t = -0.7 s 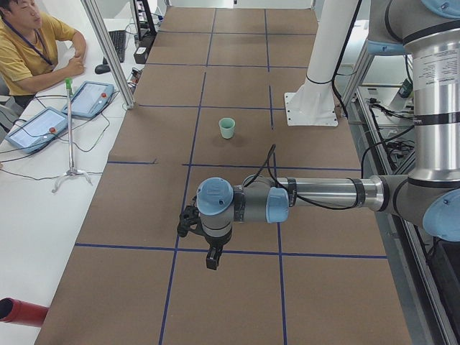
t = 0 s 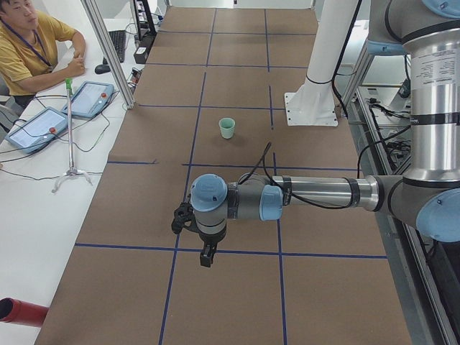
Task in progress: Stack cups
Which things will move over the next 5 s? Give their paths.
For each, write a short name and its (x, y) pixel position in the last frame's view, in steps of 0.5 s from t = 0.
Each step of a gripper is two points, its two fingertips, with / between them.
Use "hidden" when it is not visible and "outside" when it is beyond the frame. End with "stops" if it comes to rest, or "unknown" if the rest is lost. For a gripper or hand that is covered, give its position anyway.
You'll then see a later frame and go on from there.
light green cup: hidden hidden hidden (224, 198) (223, 198) (221, 197) (219, 196) (210, 167) (201, 137) (211, 121) (222, 115)
black robot gripper: (206, 266)/(208, 262) (207, 248)/(209, 243) (208, 230)/(210, 225) (211, 215)/(212, 210) (215, 212)/(216, 206) (216, 208)/(217, 203) (218, 204)/(218, 201) (210, 173)/(211, 170) (202, 141)/(203, 138) (213, 123)/(214, 121) (223, 116)/(224, 113)

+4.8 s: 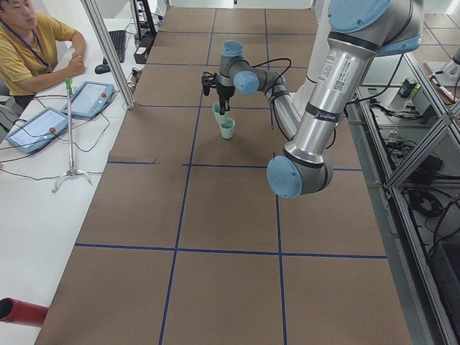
light green cup: (221, 113) (224, 119) (227, 125) hidden hidden hidden hidden (227, 126) stops
black robot gripper: (222, 115)/(223, 113) (224, 117)/(225, 114) (225, 119)/(227, 115) (218, 143)/(220, 139) (208, 171)/(210, 168) (204, 201)/(206, 197) (211, 232)/(213, 228) (218, 262)/(219, 259) stops

